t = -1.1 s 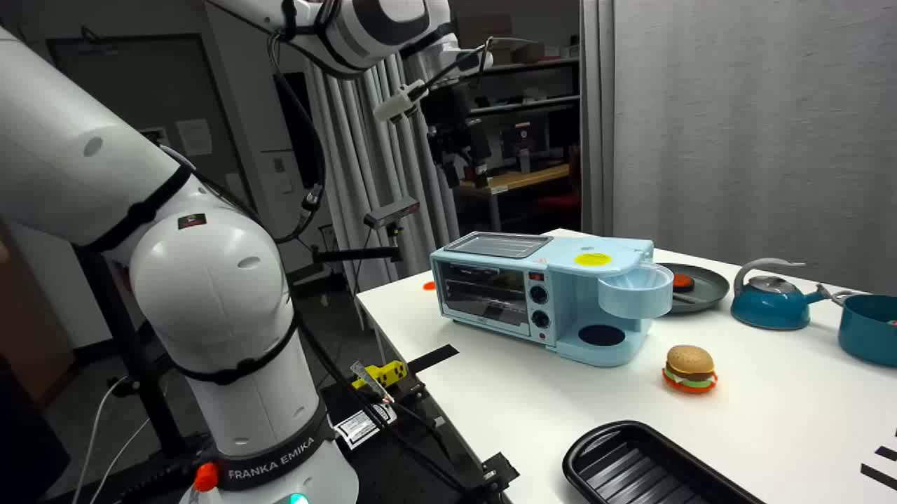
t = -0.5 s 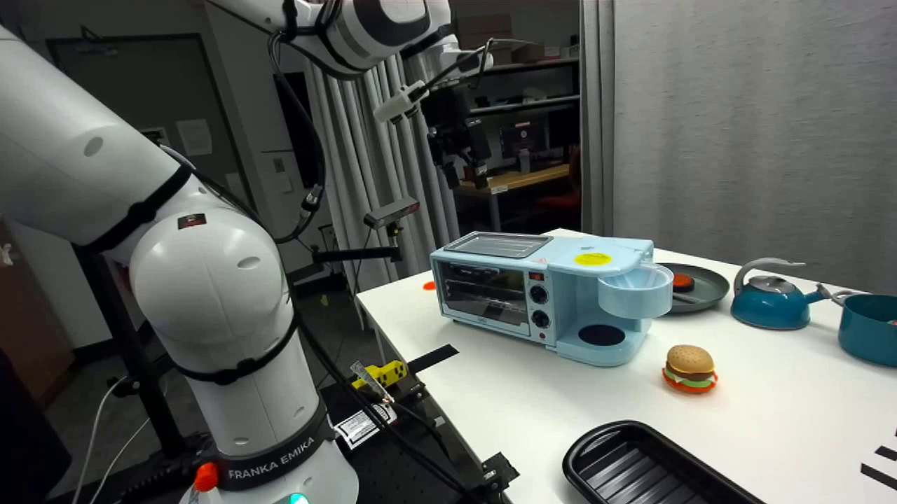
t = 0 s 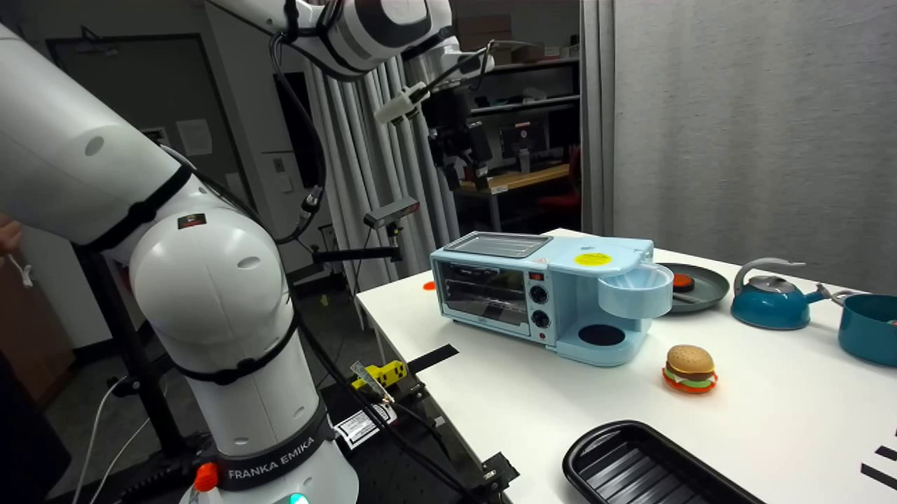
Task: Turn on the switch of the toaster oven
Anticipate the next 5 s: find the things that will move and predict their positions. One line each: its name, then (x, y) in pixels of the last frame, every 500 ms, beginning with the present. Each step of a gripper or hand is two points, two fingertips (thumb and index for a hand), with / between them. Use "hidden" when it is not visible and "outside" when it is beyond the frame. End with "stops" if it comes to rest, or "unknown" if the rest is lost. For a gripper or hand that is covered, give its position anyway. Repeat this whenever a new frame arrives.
white VR controller: hidden (17, 244) (47, 266) (78, 282) (93, 278) (104, 273) (114, 269) (119, 265) (117, 261) (91, 247) (84, 247)
human hand: (4, 216)/(22, 225) (16, 226)/(62, 235) (58, 253)/(92, 270) (88, 274)/(119, 282) (100, 271)/(129, 283) (111, 262)/(138, 279) (121, 255)/(146, 276) (125, 250)/(150, 272) (122, 246)/(147, 268) (105, 234)/(131, 238) (101, 235)/(128, 235)
gripper: (484, 188)/(458, 188) (491, 210)/(465, 209) (507, 253)/(481, 246) (512, 289)/(496, 283) (509, 305)/(509, 304) (523, 301)/(523, 301) (528, 298)/(527, 297) (532, 292)/(532, 292) (537, 288)/(537, 288) (537, 286)/(537, 286) (540, 280)/(540, 280)

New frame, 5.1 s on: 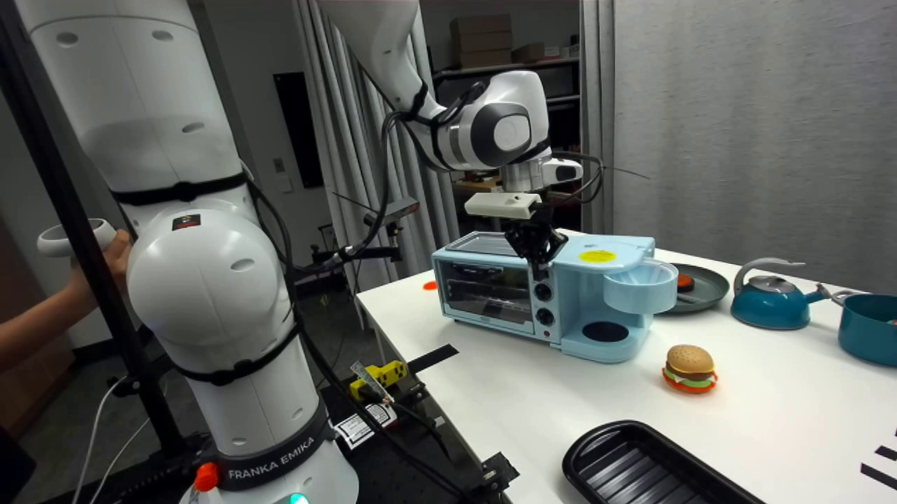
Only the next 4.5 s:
white VR controller: (84, 248) (100, 260) (102, 260) (59, 247) (10, 214) hidden hidden hidden hidden (14, 301)
human hand: (101, 237)/(128, 237) (107, 245)/(135, 266) (108, 245)/(136, 267) (70, 242)/(108, 237) (8, 212)/(32, 208) (0, 204)/(7, 213) outside outside outside (15, 300)/(62, 308)
gripper: (541, 278)/(540, 278) (541, 277)/(541, 277) (547, 278)/(546, 278) (552, 277)/(551, 277) (550, 255)/(549, 255) (539, 212)/(538, 212) (539, 189)/(518, 190) (542, 174)/(505, 179) stops

